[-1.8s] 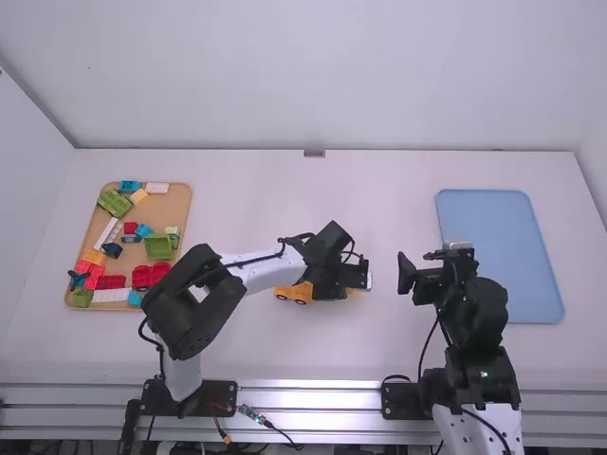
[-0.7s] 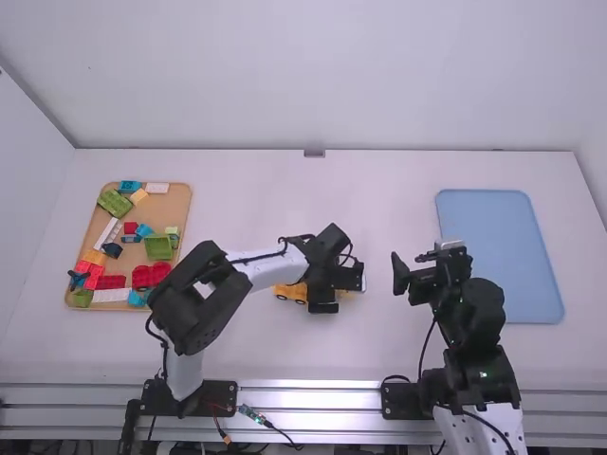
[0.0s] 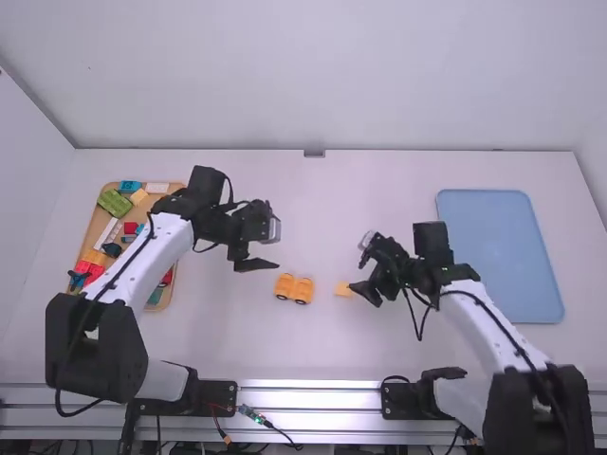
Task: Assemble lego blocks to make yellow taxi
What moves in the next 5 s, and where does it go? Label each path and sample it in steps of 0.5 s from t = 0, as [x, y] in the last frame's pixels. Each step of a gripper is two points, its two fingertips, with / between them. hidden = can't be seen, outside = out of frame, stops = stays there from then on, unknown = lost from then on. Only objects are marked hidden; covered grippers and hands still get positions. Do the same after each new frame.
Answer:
small yellow lego brick: [343, 289] [343, 289] [343, 289] [343, 289] [343, 289] [343, 289] [343, 289] [343, 288] [343, 281] [343, 275] [343, 273]
robot's left gripper: [281, 223]/[278, 265] [275, 225]/[272, 266] [278, 236]/[275, 276] [278, 237]/[275, 277] [279, 237]/[275, 277] [278, 237]/[275, 277] [278, 237]/[275, 277] [276, 244]/[272, 283] [285, 260]/[281, 297] [296, 264]/[288, 300] [301, 273]/[297, 299]
robot's right gripper: [351, 285]/[369, 253] [342, 300]/[351, 266] [338, 306]/[345, 269] [337, 307]/[344, 271] [335, 303]/[341, 273] [335, 300]/[340, 276] [337, 297]/[340, 279] [337, 294]/[339, 284] [337, 285]/[340, 275] [337, 277]/[340, 267] [337, 277]/[340, 267]

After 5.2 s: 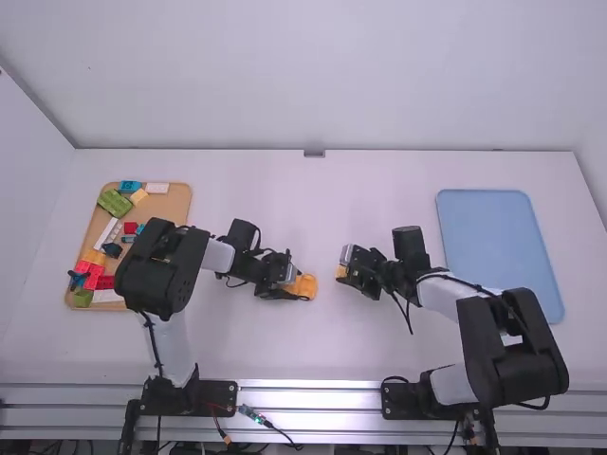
yellow lego car base with wheels: [299, 286] [303, 278] stops
small yellow lego brick: [343, 273] [341, 272] [334, 272] [324, 272] [317, 272] stops
robot's left gripper: [301, 275]/[298, 296] [302, 262]/[302, 283] [310, 264]/[310, 285] stops
robot's right gripper: [337, 277]/[340, 267] [337, 279]/[339, 268] [324, 278]/[325, 267] [318, 278]/[319, 268] [311, 283]/[312, 273] [310, 274]/[311, 264] [311, 278]/[312, 268] [311, 278]/[312, 268] [311, 282]/[313, 263] [309, 279]/[311, 259] [315, 270]/[315, 270]

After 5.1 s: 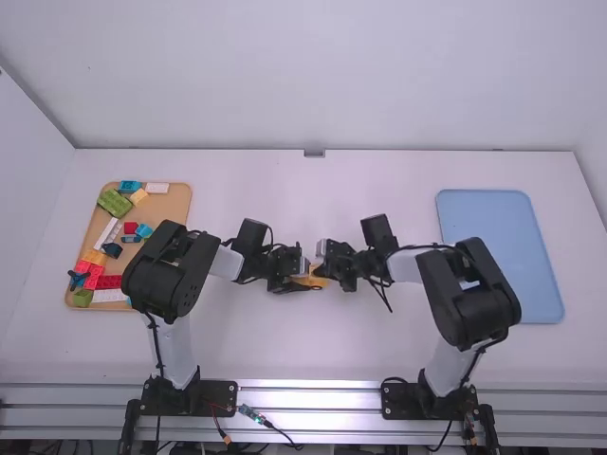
robot's left gripper: [310, 265]/[310, 287] [310, 265]/[309, 287] [309, 264]/[309, 286] [310, 264]/[309, 287] [310, 262]/[309, 289] [310, 258]/[310, 294] [289, 241]/[294, 278] [195, 179]/[229, 205] [156, 126]/[197, 143] [146, 137]/[189, 134] [155, 167]/[190, 145]
robot's right gripper: [313, 273]/[313, 273] [311, 275]/[311, 275] [311, 274]/[311, 274] [313, 259]/[313, 259] [332, 266]/[344, 236] [338, 271]/[353, 240] [337, 271]/[353, 240] [335, 264]/[353, 233] [335, 264]/[352, 234] [336, 258]/[354, 228] [337, 243]/[357, 212]

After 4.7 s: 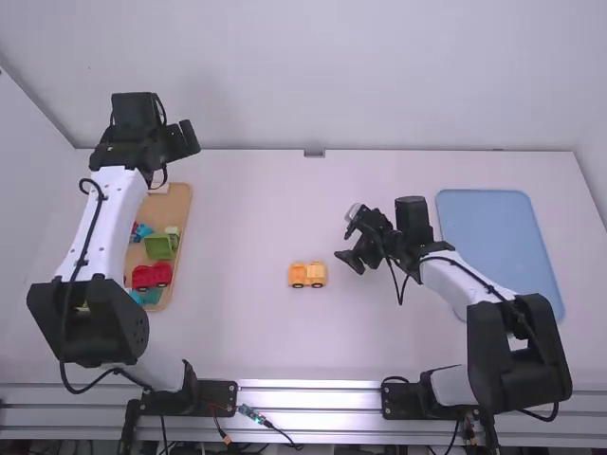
robot's left gripper: [149, 147]/[189, 134] [161, 186]/[189, 156] [166, 195]/[183, 157] [166, 194]/[186, 158] [171, 183]/[191, 148] [142, 162]/[174, 135] [106, 157]/[141, 133] [113, 171]/[147, 152] [112, 192]/[141, 169] [130, 216]/[146, 186] [136, 217]/[136, 186]
robot's right gripper: [336, 253]/[354, 222] [334, 238]/[354, 205] [328, 242]/[345, 207] [318, 249]/[333, 213] [314, 251]/[329, 215] stops

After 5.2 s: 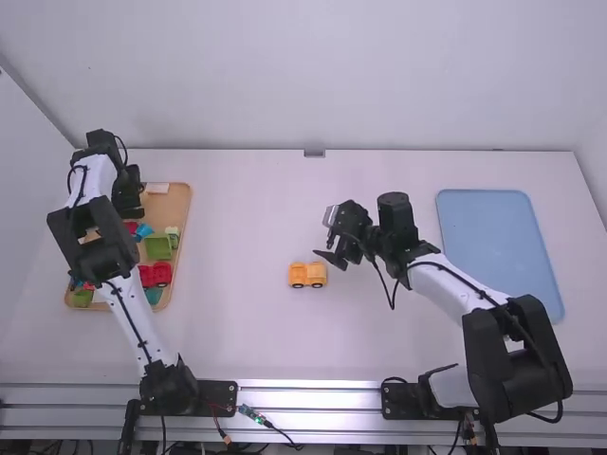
robot's left gripper: [138, 217]/[134, 186] [139, 216]/[133, 185] [140, 221]/[135, 190] [144, 225]/[140, 195] [147, 222]/[147, 191] [147, 213]/[146, 182] [143, 213]/[137, 182] [150, 217]/[138, 188] [152, 220]/[137, 193] [159, 216]/[143, 189] [162, 206]/[148, 177]
robot's right gripper: [315, 250]/[327, 212] [322, 250]/[320, 211] [326, 227]/[311, 207] [322, 200]/[309, 189] [314, 230]/[316, 192] [329, 214]/[355, 192] [329, 221]/[351, 200] stops

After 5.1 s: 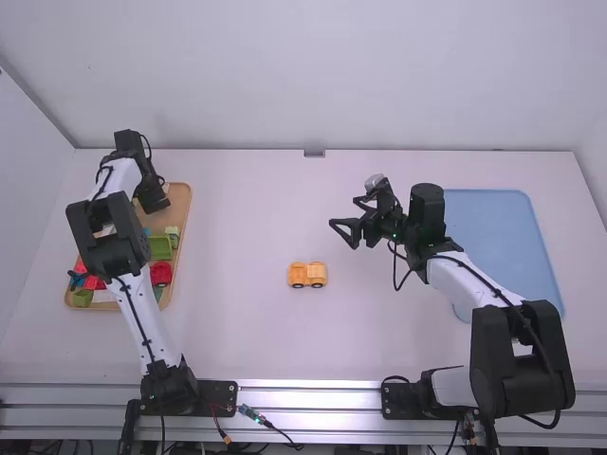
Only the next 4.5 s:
robot's left gripper: [161, 207]/[147, 178] [154, 207]/[138, 178] [159, 213]/[138, 188] [163, 219]/[142, 195] [168, 229]/[147, 207] [172, 221]/[168, 191] [154, 203]/[159, 171] [141, 199]/[135, 167] [146, 210]/[134, 181] [153, 221]/[138, 195]

